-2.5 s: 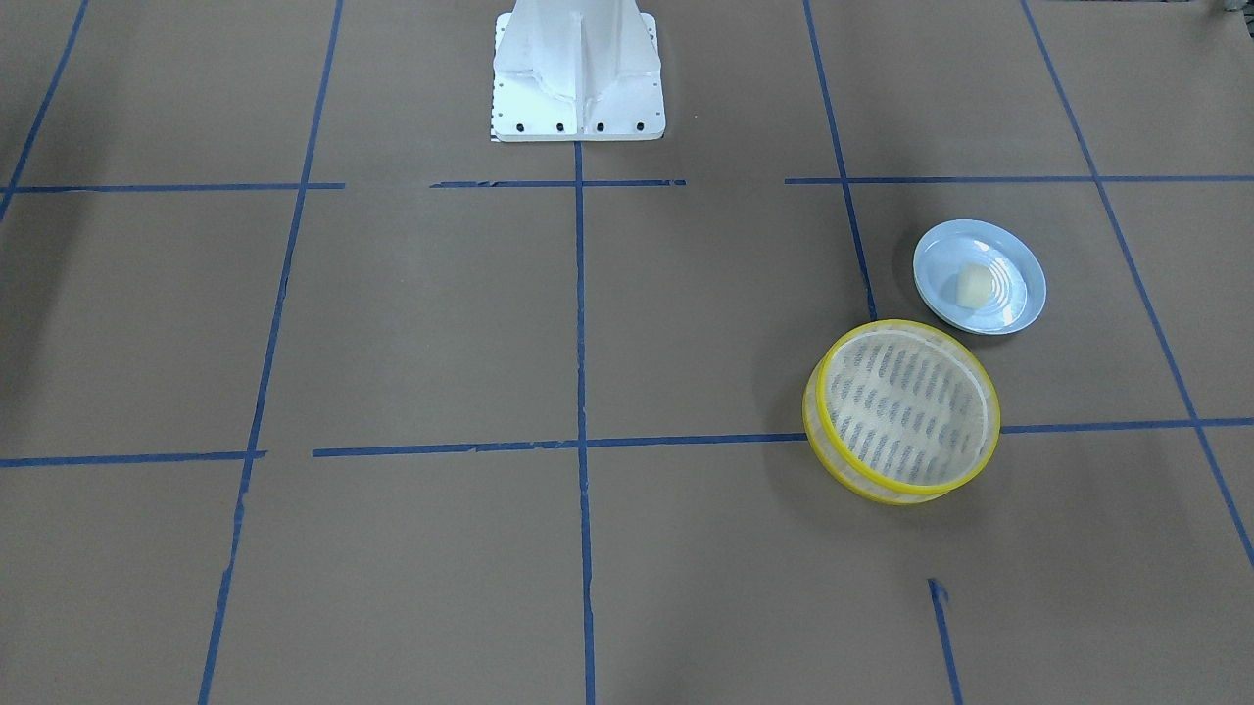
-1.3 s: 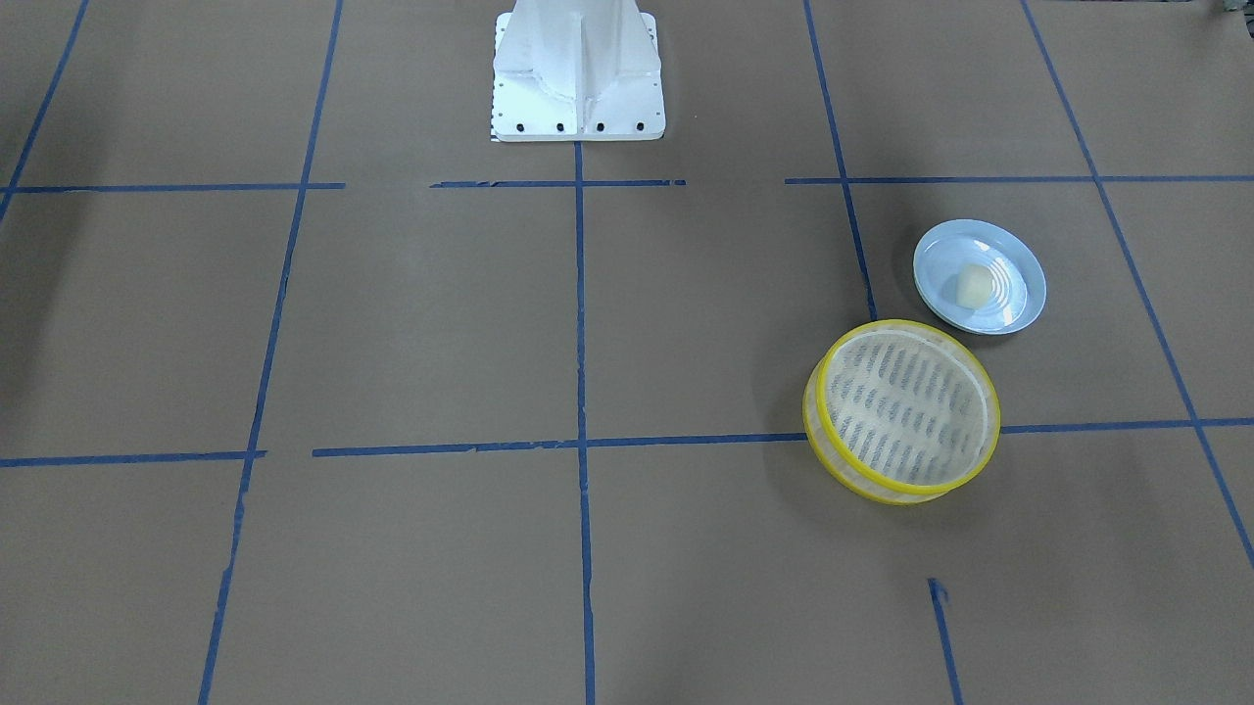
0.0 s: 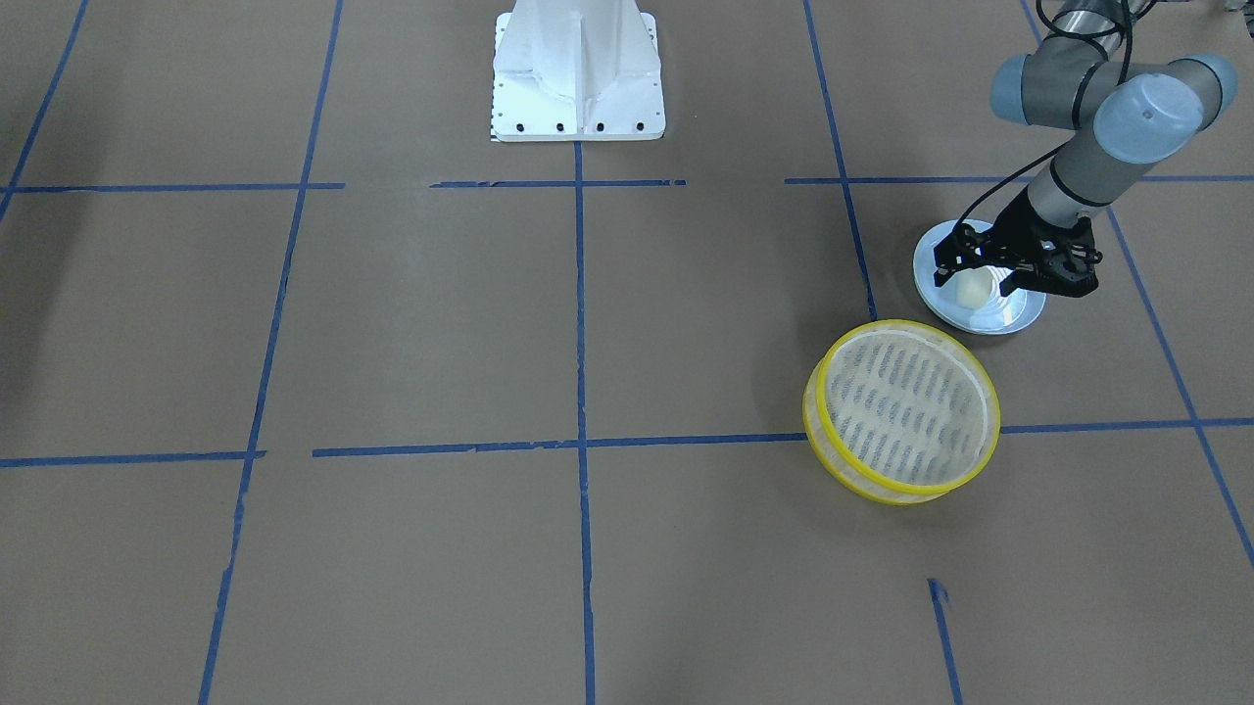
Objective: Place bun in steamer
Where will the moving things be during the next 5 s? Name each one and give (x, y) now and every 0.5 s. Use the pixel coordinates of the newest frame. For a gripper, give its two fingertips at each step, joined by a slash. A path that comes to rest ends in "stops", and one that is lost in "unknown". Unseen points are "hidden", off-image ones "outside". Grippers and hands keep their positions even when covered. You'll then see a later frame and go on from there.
white bun: (974, 286) (971, 287) (968, 287) (966, 287) (966, 278) (950, 312) (919, 366) (904, 380) stops
robot's left gripper: (999, 292)/(939, 283) (999, 293)/(938, 287) (988, 292)/(938, 287) (974, 292)/(945, 288) (965, 282)/(944, 279) (954, 306)/(934, 303) (919, 367)/(900, 368) (906, 378)/(884, 379) (905, 384)/(882, 385) (907, 388)/(882, 389) (915, 390)/(874, 391)

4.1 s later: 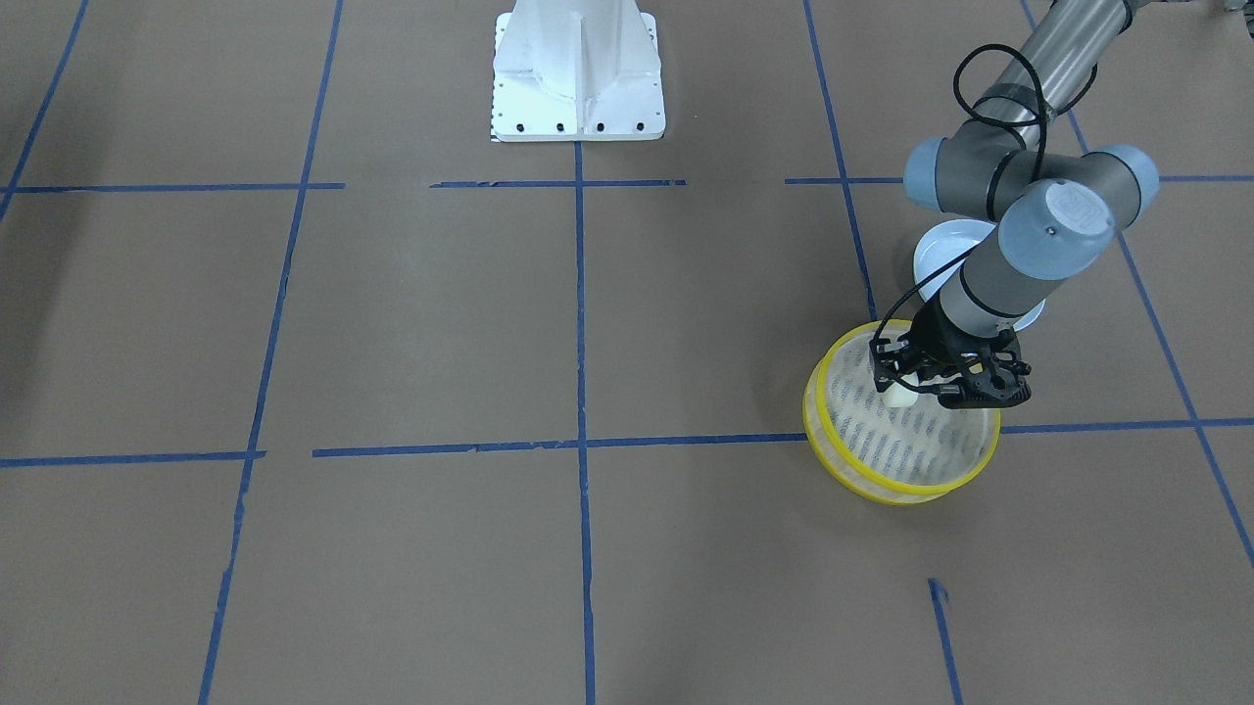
robot's left gripper: (906, 385)/(882, 386) (908, 389)/(881, 390) (923, 391)/(871, 392) (1062, 394)/(992, 396) outside outside outside outside outside stops

